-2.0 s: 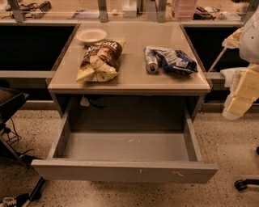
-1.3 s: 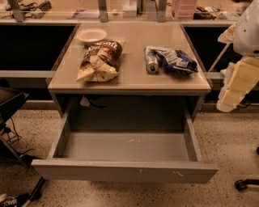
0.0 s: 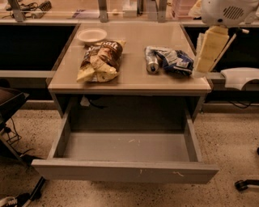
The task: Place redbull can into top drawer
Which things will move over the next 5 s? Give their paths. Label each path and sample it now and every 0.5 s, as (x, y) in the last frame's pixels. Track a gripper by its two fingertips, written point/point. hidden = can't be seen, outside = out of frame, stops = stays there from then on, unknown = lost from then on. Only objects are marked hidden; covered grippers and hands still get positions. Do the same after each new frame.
robot gripper: (198, 75)/(189, 15) (173, 64)/(163, 16) (163, 61)/(153, 19) (161, 62)/(151, 22) (158, 63)/(149, 24) (150, 70)/(139, 33) (143, 71)/(133, 36) (150, 71)/(141, 35) (157, 71)/(150, 35) (155, 71)/(149, 37) (151, 67)/(148, 43)

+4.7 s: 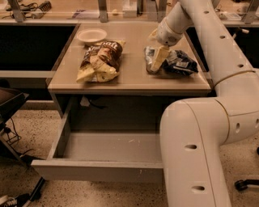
redbull can: (151, 60) (150, 58) (150, 55) (151, 51) (151, 41) (143, 47) (139, 66) (140, 72) (138, 71) (136, 70) (136, 70)
robot gripper: (153, 70)/(149, 38) (151, 66)/(147, 46) (149, 60)/(146, 48) (147, 49)/(145, 42) (146, 29)/(144, 24) outside outside outside outside (153, 4)/(154, 0) (151, 7)/(153, 0)

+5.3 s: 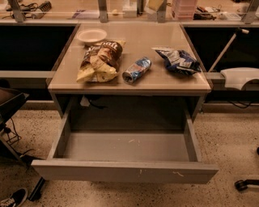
redbull can: (137, 70) (138, 71) (138, 71) (137, 70) (136, 70) (138, 71) (140, 71) (140, 71) (140, 71) (141, 69) (144, 65)
robot gripper: (150, 11)/(151, 0) (137, 28)/(145, 4) (133, 40)/(143, 10) (133, 49)/(145, 18) (133, 59)/(146, 27) (130, 67)/(144, 36) (128, 77)/(142, 49) (128, 77)/(138, 56) (128, 77)/(132, 67) (129, 75)/(132, 66) (133, 72)/(135, 63)

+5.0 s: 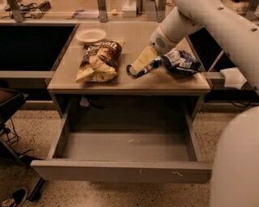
redbull can: (144, 65) (149, 75) (147, 97) (146, 102) (144, 113) (145, 120) (145, 121) (148, 126) (151, 136) (148, 136) (145, 139)
robot gripper: (133, 72)/(135, 63) (137, 82)/(139, 72) (137, 103)/(140, 93) (136, 109)/(139, 98) (133, 123)/(136, 111) (133, 134)/(136, 121) (134, 131)/(137, 119) (135, 132)/(138, 122) (135, 141)/(138, 132) (132, 142)/(136, 133) (130, 144)/(134, 135)

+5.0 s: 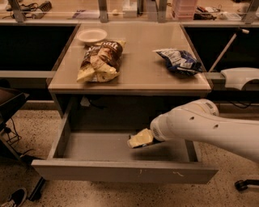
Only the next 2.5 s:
robot gripper: (130, 144)/(134, 135) (132, 143)/(135, 135) (132, 143)/(136, 135) (132, 143)/(136, 134) (133, 142)/(138, 129) (134, 142)/(141, 123)

